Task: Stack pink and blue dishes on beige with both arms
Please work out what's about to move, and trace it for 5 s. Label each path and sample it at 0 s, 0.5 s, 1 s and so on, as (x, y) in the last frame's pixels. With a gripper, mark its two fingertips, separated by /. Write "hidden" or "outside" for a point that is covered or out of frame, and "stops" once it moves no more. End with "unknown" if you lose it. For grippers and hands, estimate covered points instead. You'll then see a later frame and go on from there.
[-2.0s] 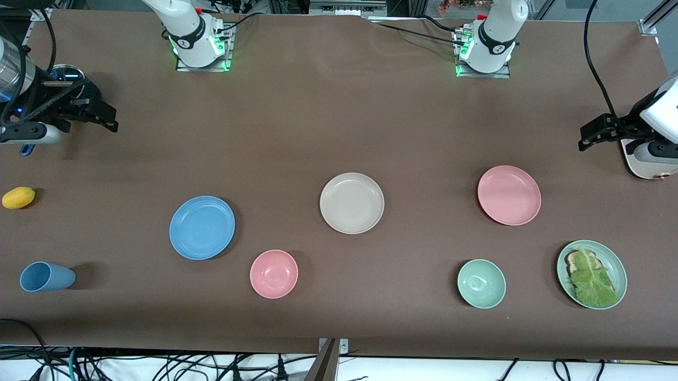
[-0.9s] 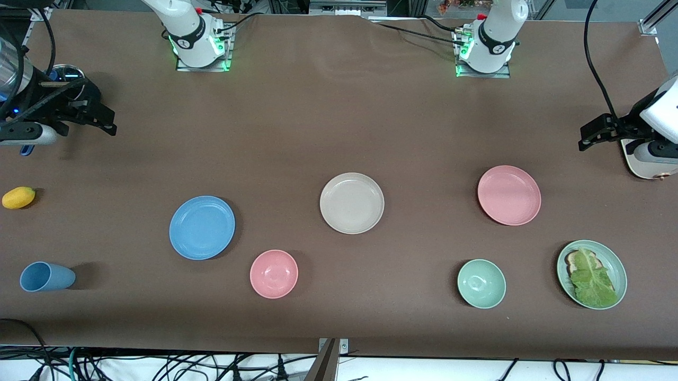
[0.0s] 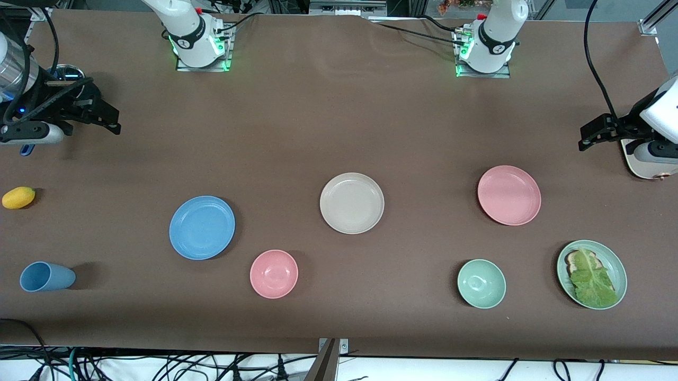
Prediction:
pink plate: (510, 195) (510, 195) (510, 195) (510, 195) (510, 195) (510, 195) (510, 195) (509, 195) (508, 195) (504, 195) (491, 195)
robot's left gripper: (581, 146)/(625, 150) (583, 147)/(627, 150) (578, 152)/(621, 155) (555, 169)/(591, 172) (541, 190)/(572, 191) (543, 198)/(572, 201) (524, 191)/(550, 194) (528, 192)/(536, 193) (534, 195)/(538, 196) (535, 194)/(537, 194) (526, 191)/(527, 191)
robot's right gripper: (72, 132)/(116, 131) (73, 132)/(117, 130) (73, 132)/(117, 130) (74, 132)/(117, 130) (74, 132)/(117, 130) (80, 132)/(124, 130) (90, 145)/(133, 142) (96, 157)/(137, 155) (116, 172)/(154, 170) (123, 185)/(159, 183) (124, 206)/(157, 207)

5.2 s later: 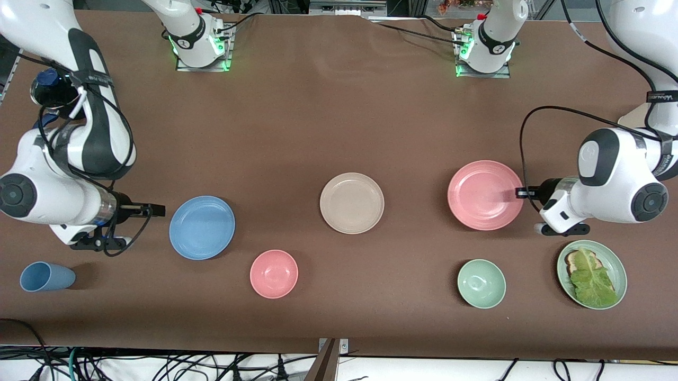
pink plate: (485, 195) (424, 199) (368, 203) (356, 201) stops
robot's left gripper: (516, 191)/(518, 191) (453, 188)/(455, 188) (394, 193)/(396, 193) (382, 192)/(386, 191) (388, 201)/(410, 196) (433, 209)/(460, 201) (472, 214)/(500, 206) (516, 210)/(545, 201) (552, 174)/(587, 166) (567, 149)/(606, 148) (578, 139)/(619, 139)
robot's right gripper: (131, 213)/(162, 213) (144, 228)/(174, 228) (156, 228)/(183, 228) (163, 227)/(184, 227) (169, 226)/(184, 226) (173, 228)/(177, 228) (172, 232)/(172, 232) (187, 230)/(190, 229) (150, 237)/(174, 234) (166, 235)/(186, 232) (179, 232)/(180, 232)

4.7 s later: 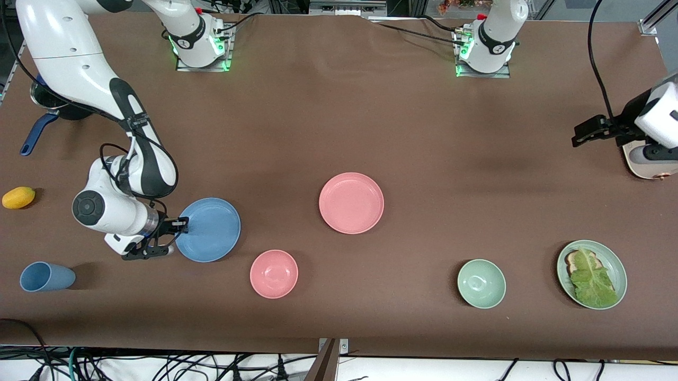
blue plate: (208, 230) (210, 231) (253, 223) (298, 215) (340, 204) (351, 196) stops
robot's right gripper: (173, 232)/(186, 230) (177, 233)/(179, 233) (175, 238)/(177, 238) (258, 215)/(259, 215) (307, 197)/(308, 197) (319, 188)/(320, 189) (319, 189)/(321, 189) (307, 196)/(323, 200) (241, 216)/(272, 222) (157, 207)/(193, 210) (115, 163)/(153, 166)

